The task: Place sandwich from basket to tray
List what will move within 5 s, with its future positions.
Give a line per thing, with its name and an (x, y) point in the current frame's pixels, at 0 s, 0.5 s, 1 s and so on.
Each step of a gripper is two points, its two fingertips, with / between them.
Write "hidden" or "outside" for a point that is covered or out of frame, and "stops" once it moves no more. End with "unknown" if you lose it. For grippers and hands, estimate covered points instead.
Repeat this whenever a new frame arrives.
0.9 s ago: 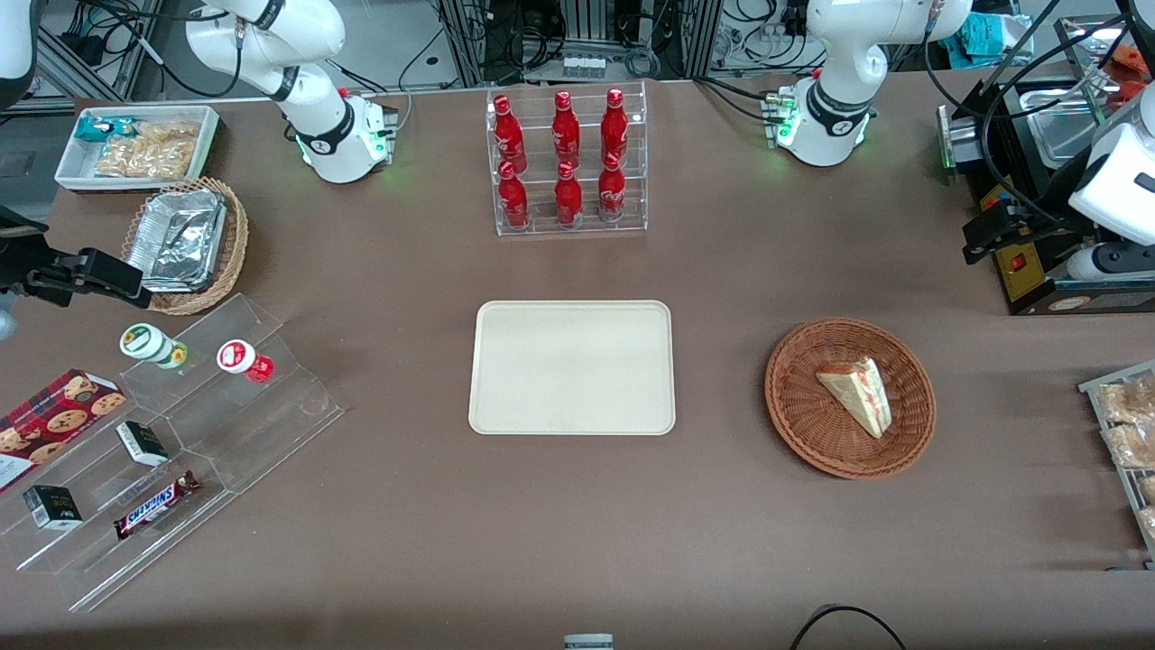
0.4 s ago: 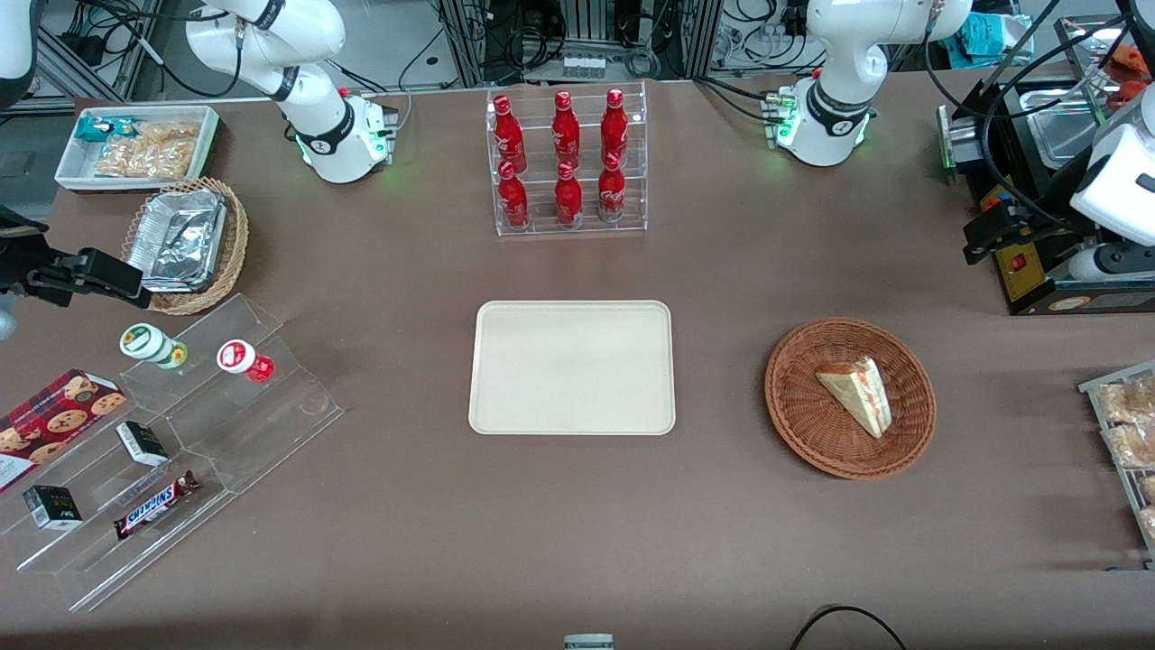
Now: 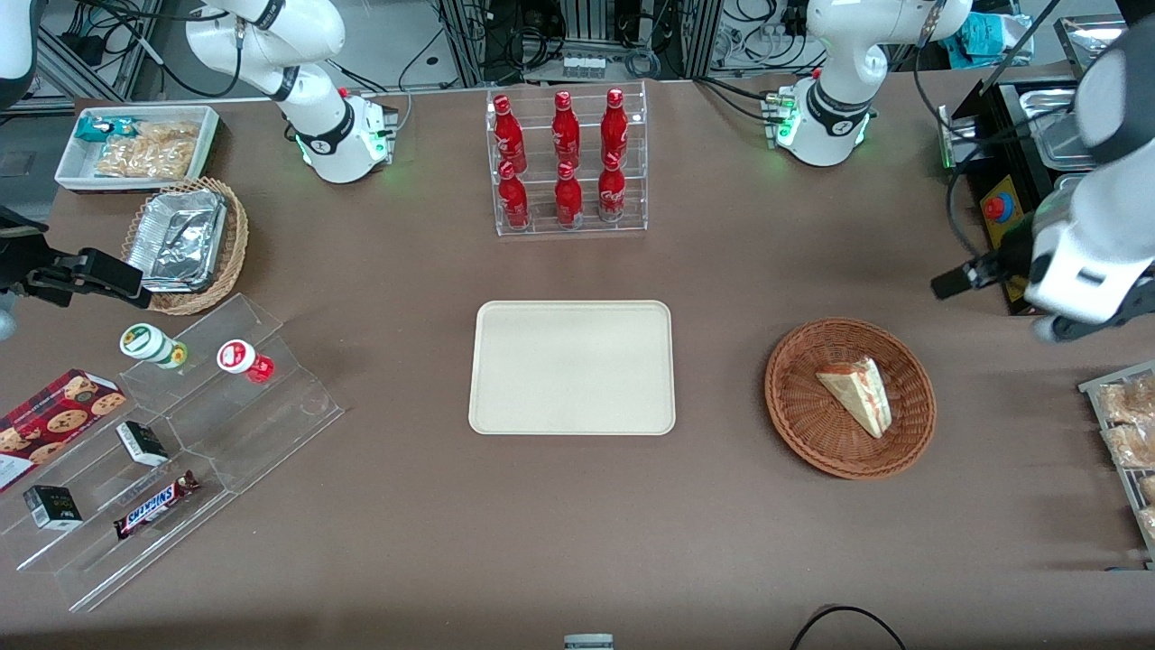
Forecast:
triangular sandwich: (859, 394) (859, 394) (859, 394) (856, 397) (853, 399) (803, 396) (692, 381) (609, 368) (584, 363) stops
gripper: (939, 290)/(1001, 265) (884, 372)/(930, 342) (864, 399)/(903, 366) (849, 397)/(885, 367) (848, 395)/(863, 381) (809, 394)/(820, 387) (677, 363)/(690, 360) (600, 349)/(612, 348) (577, 352)/(590, 351) (563, 355)/(595, 353) (575, 345)/(630, 338)

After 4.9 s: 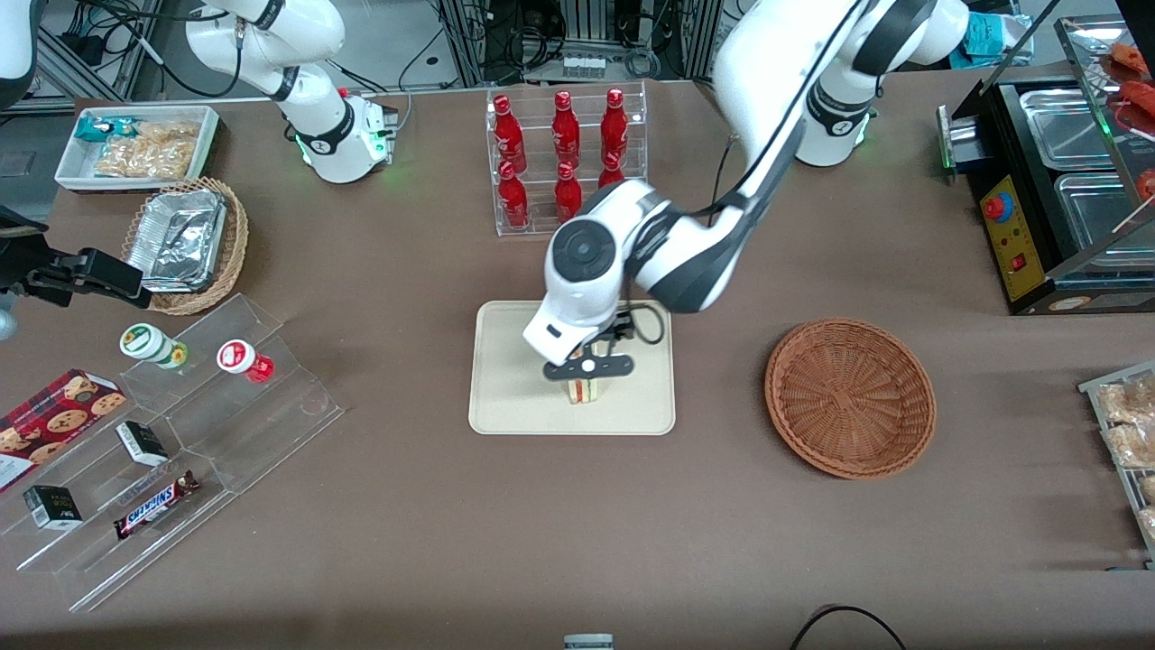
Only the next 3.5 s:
gripper: (558, 346)/(611, 341) (688, 327)/(751, 314) (822, 284)/(892, 271) (927, 258)/(1000, 246) (946, 259)/(1022, 246) (946, 242)/(1021, 229) stops

